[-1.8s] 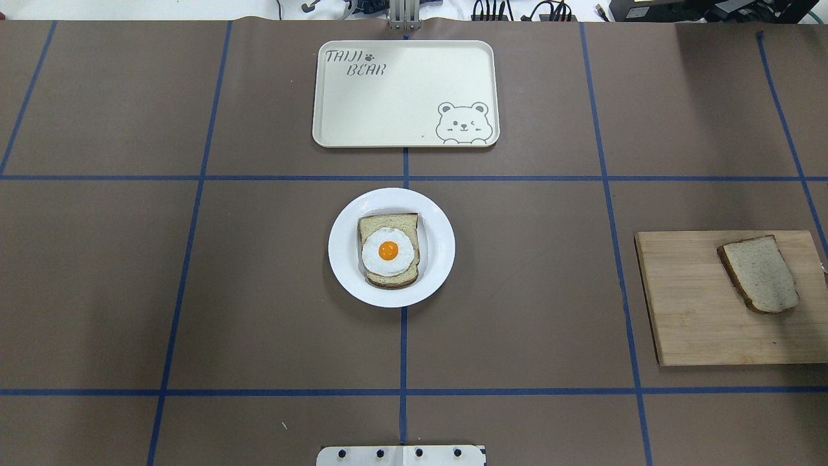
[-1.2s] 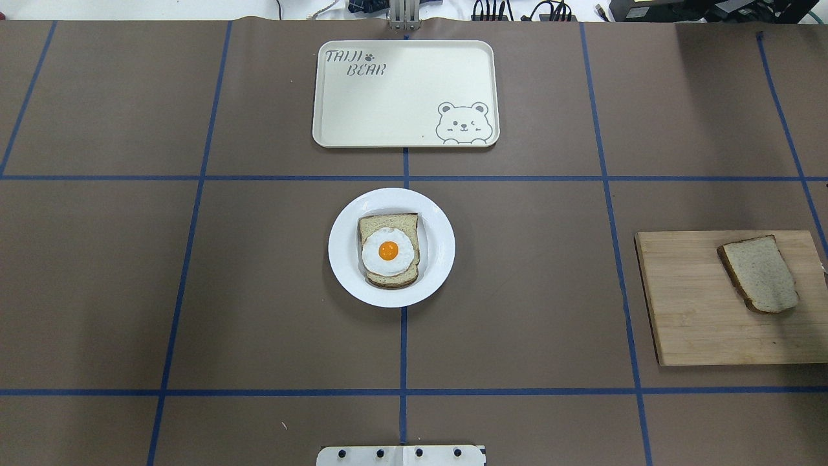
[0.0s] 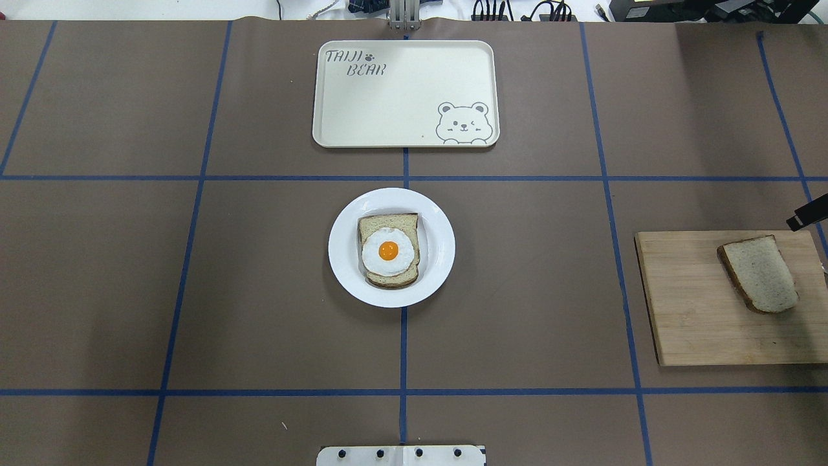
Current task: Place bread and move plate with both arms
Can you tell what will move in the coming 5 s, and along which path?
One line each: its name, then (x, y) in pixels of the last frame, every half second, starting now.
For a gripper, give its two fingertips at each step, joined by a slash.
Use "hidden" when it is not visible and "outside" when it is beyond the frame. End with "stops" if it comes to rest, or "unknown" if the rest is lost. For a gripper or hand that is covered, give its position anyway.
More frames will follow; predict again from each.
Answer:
plain bread slice: (759, 273) (759, 273) (759, 273) (759, 273) (759, 273) (759, 273) (764, 273) (760, 270) (750, 264) (725, 257) (626, 241)
robot's right gripper: (793, 225)/outside (768, 239)/(806, 225) (761, 245)/(797, 233) (766, 251)/(798, 241) (766, 253)/(795, 244) (766, 255)/(792, 248) (770, 256)/(785, 252) (770, 255)/(774, 254) (773, 246)/(775, 246) (762, 230)/(763, 230) (701, 183)/(702, 183)

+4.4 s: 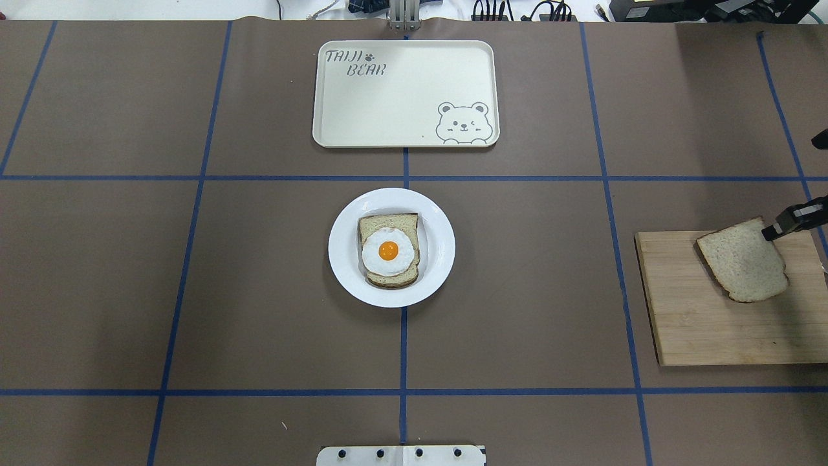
plain bread slice: (743, 260) (643, 244) (543, 228) (458, 221) (422, 242) (387, 263) (384, 258) (382, 248) (383, 243) (386, 246) (390, 248)
robot's right gripper: (766, 235)/(767, 235) (716, 191)/(717, 191) (596, 168)/(597, 168) (465, 192)/(466, 193) (411, 223)/(413, 223) (409, 236)/(410, 237) (403, 233)/(405, 233) (402, 222)/(404, 222) (404, 218)/(405, 218) (409, 222)/(410, 222) (415, 228)/(418, 228)

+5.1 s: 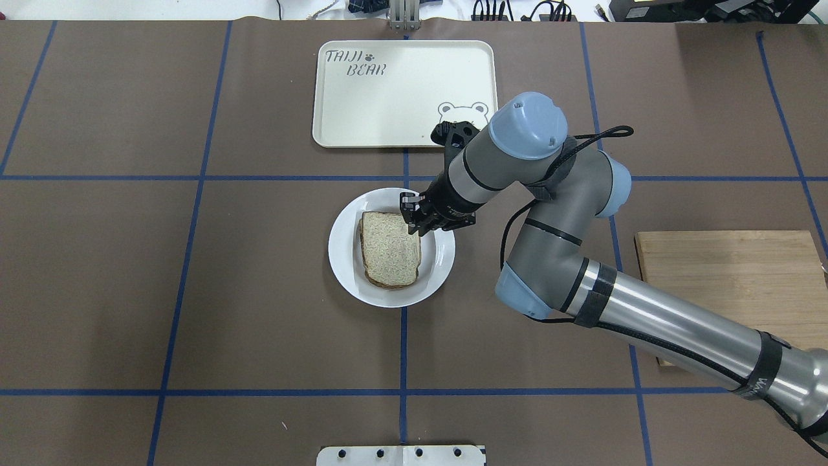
robot's left gripper: outside outside outside/(45, 154) (161, 197)/(203, 174) (268, 236)/(306, 213) (304, 249)/(333, 226) (313, 257)/(334, 240) (320, 262)/(334, 252) (329, 270)/(341, 261) (341, 272)/(352, 264) (349, 271)/(358, 265)
robot's right gripper: (414, 228)/(419, 229) (404, 224)/(430, 229) (450, 191)/(492, 202) (524, 161)/(568, 171) (617, 165)/(664, 167) (643, 173)/(691, 176) stops

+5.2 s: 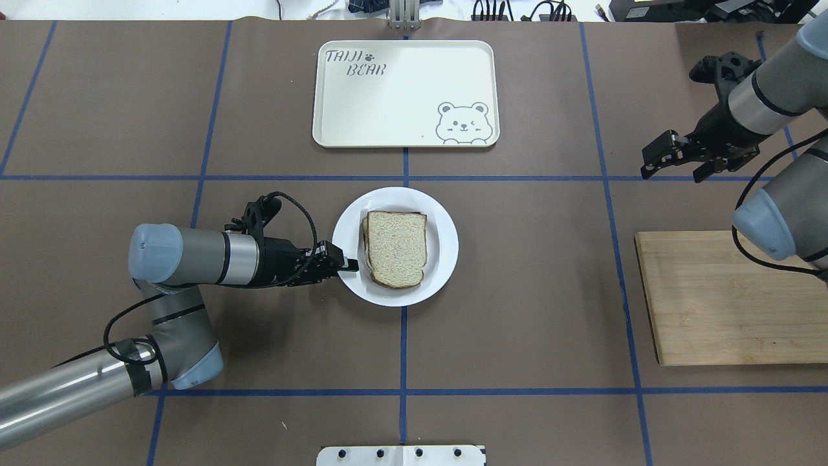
plain bread slice: (396, 249) (401, 249) (407, 241) (418, 213) (431, 165) (437, 122) (424, 104) (411, 86) stops
white round plate: (396, 246) (398, 246) (403, 239) (412, 213) (425, 168) (430, 128) (416, 110) (402, 92) stops
bread slice with fried egg: (393, 250) (396, 250) (400, 243) (409, 218) (420, 173) (425, 132) (413, 116) (401, 100) stops
robot's left gripper: (350, 271)/(358, 265) (355, 269)/(356, 268) (357, 264)/(358, 262) (371, 240)/(372, 238) (395, 196)/(396, 195) (398, 160)/(399, 158) (388, 130)/(388, 128) (392, 127)/(392, 125) (397, 125)/(397, 123) (397, 125)/(399, 111) (365, 140)/(376, 98)
robot's right gripper: (645, 174)/(693, 177) (646, 175)/(694, 178) (646, 175)/(694, 177) (652, 176)/(700, 179) (664, 178)/(713, 181) (682, 185)/(732, 190) (691, 184)/(741, 189) stops

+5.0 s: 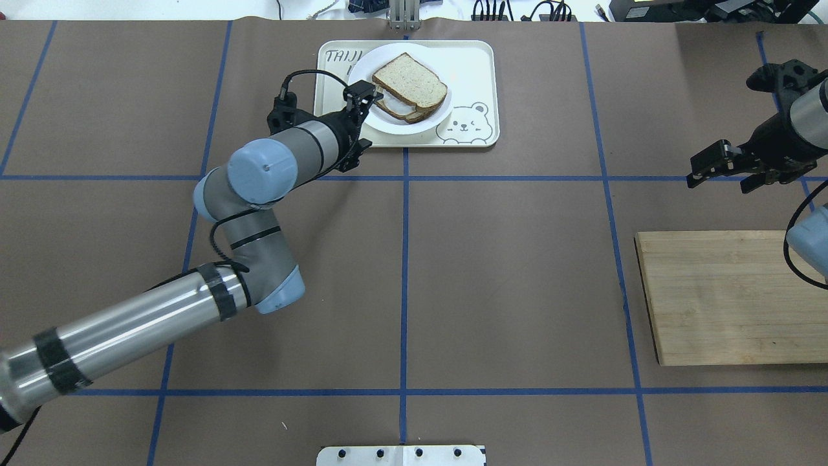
robot's left gripper: (369, 138)/(380, 95) (302, 169)/(319, 131) (181, 165)/(214, 146) (29, 134)/(80, 142) outside/(0, 153) outside outside outside outside outside outside
robot's right gripper: (690, 183)/(741, 187) (690, 180)/(740, 185) (696, 174)/(746, 178) (717, 164)/(769, 167) (773, 177)/(825, 174) (790, 189)/outside (791, 181)/outside (809, 195)/outside (816, 202)/outside stops

